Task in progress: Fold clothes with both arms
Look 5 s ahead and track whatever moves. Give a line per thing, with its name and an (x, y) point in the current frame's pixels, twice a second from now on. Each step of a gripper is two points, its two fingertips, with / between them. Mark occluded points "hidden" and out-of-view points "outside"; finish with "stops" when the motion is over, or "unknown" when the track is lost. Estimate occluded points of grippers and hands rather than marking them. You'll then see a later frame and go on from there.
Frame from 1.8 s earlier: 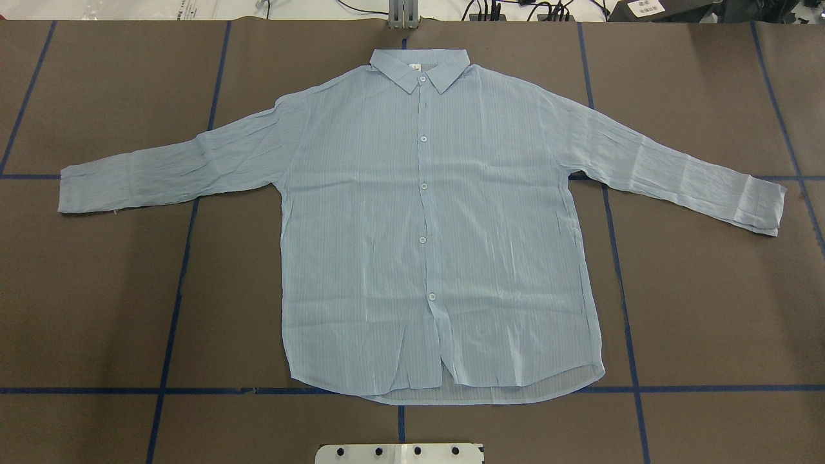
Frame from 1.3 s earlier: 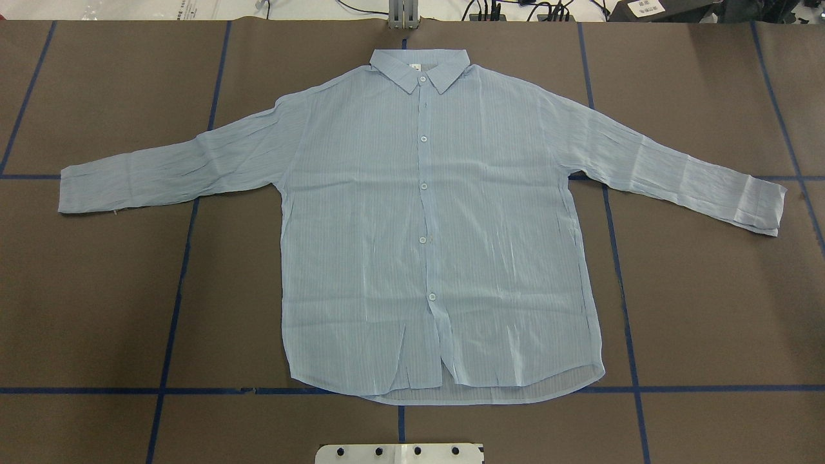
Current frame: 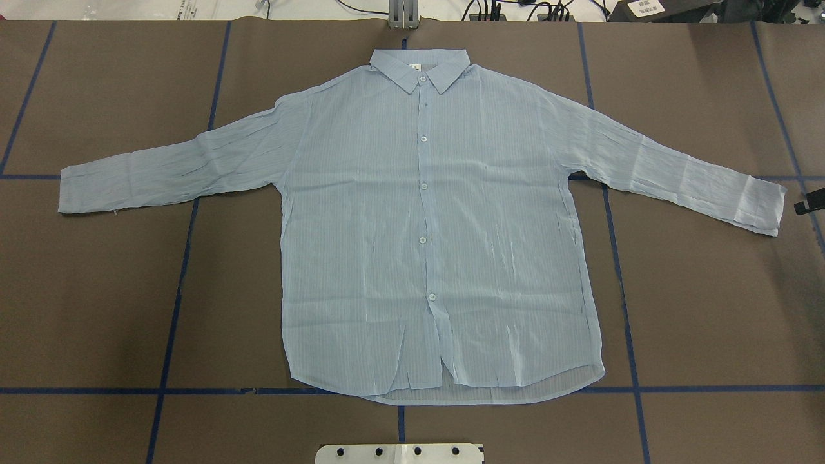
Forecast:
robot's right gripper: (800, 209)/outside (776, 209)/(817, 205) (769, 213)/(808, 209) (766, 213)/(801, 210) (766, 213)/(791, 211) (767, 212)/(783, 211) (772, 208)/(772, 208) (771, 212)/(779, 211) (763, 214)/(794, 211) (765, 217)/(793, 214) (773, 217)/(779, 216)

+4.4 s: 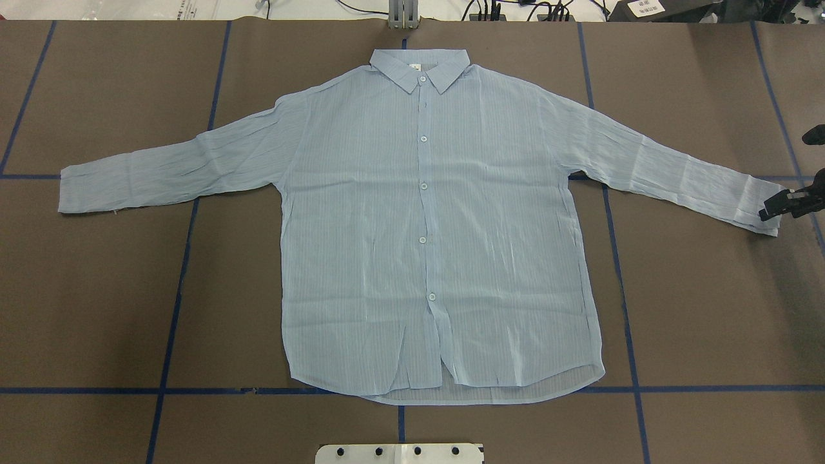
light blue shirt: (428, 224) (428, 224) (429, 224) (429, 224) (421, 224) (412, 225) (406, 227) stops
robot's right gripper: (764, 216)/(794, 213) (769, 217)/(785, 216) (772, 212)/(772, 212) (761, 186)/(761, 186) (661, 116)/(661, 116) (507, 89)/(507, 89) (422, 109)/(422, 109) (379, 128)/(380, 128) (332, 136)/(361, 131) (316, 144)/(363, 139) (352, 141)/(401, 138)

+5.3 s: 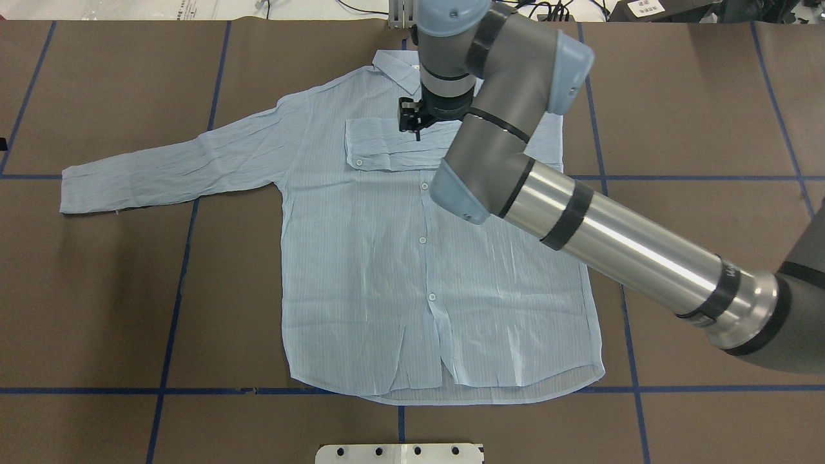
light blue shirt: (404, 228) (404, 228) (404, 228) (404, 228) (404, 228) (403, 228) (406, 228) (412, 229) (419, 230) (429, 231) (434, 232)
robot's left gripper: outside/(4, 146) (28, 186)/(69, 174) (38, 198)/(75, 187) (47, 206)/(81, 197) (51, 206)/(79, 198) (59, 204)/(74, 200) (71, 197)/(72, 197) (105, 160)/(105, 160) (200, 95)/(201, 94) (314, 33)/(315, 32) (354, 17)/(355, 17)
robot's right gripper: (420, 137)/(469, 133) (530, 136)/(581, 125) (559, 142)/(609, 131) (560, 143)/(610, 132) (559, 143)/(609, 132) (559, 142)/(610, 132) (563, 145)/(613, 134) (588, 159)/(638, 149) (649, 181)/(700, 171) (694, 191)/(746, 181) (696, 191)/(748, 180)

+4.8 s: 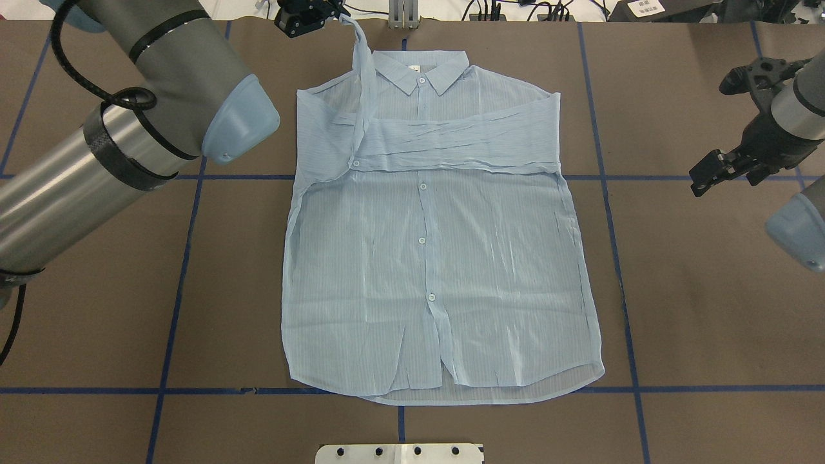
robot's left gripper: (344, 15)/(345, 14) (365, 40)/(365, 39) (420, 98)/(420, 97) (472, 156)/(473, 155) (479, 173)/(512, 150) (427, 185)/(469, 160) (337, 201)/(385, 187) (288, 214)/(339, 205) stops
robot's right gripper: (697, 192)/(748, 181) (695, 189)/(747, 179) (693, 189)/(745, 178) (689, 188)/(741, 177) (682, 181)/(733, 171) (647, 177)/(699, 174) (597, 237)/(648, 241) (585, 312)/(635, 313) (573, 337)/(621, 335) (570, 351)/(618, 348) (573, 357)/(613, 356)

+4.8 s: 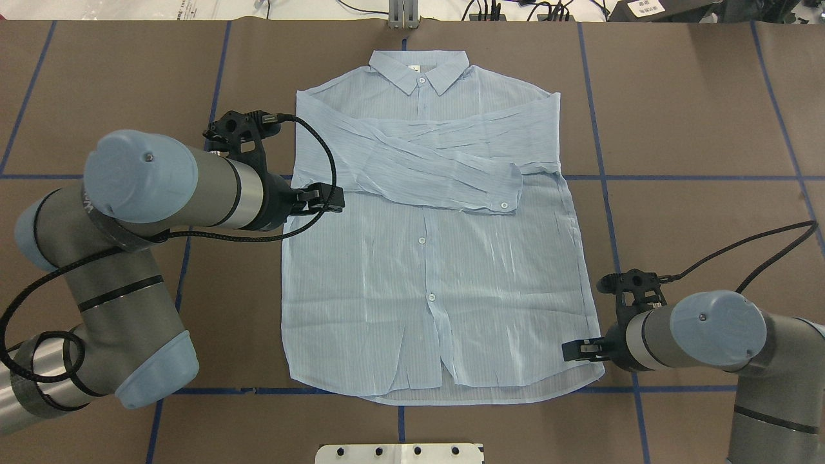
robot's left gripper: (287, 214)/(338, 205) (288, 214)/(338, 205) (287, 214)/(338, 205) (280, 218)/(330, 209) (244, 267)/(294, 255) (267, 329)/(310, 318) (275, 344)/(313, 335) (280, 353)/(313, 346) (286, 363)/(314, 357) (283, 363)/(308, 358) (293, 361)/(301, 360)
robot's right gripper: (570, 356)/(615, 354) (581, 359)/(609, 358) (591, 356)/(599, 356) (594, 353)/(594, 353) (588, 346)/(589, 346) (584, 343)/(584, 343) (584, 341)/(584, 341) (585, 340)/(585, 340) (585, 339)/(585, 339) stops

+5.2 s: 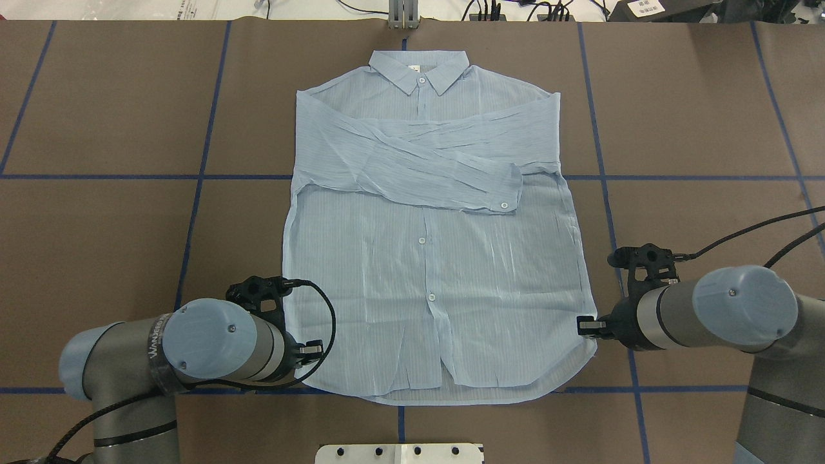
light blue shirt: (434, 233) (434, 226) (433, 217) (432, 203) (431, 180) (429, 157) (429, 145) (427, 141) stops
robot's left gripper: (299, 360)/(299, 360) (291, 350)/(292, 350) (286, 331)/(286, 331) (288, 305)/(288, 305) (274, 235)/(274, 235) (273, 168)/(273, 168) (288, 113)/(288, 113) (295, 90)/(295, 90) (299, 87)/(299, 87) (294, 91)/(294, 91) (293, 93)/(293, 93)
robot's right gripper: (589, 331)/(589, 331) (596, 315)/(597, 315) (602, 303)/(603, 303) (596, 281)/(597, 281) (591, 213)/(591, 213) (585, 130)/(585, 130) (581, 105)/(581, 105) (565, 91)/(565, 91) (558, 81)/(558, 82) (551, 79)/(551, 79) (548, 84)/(548, 84)

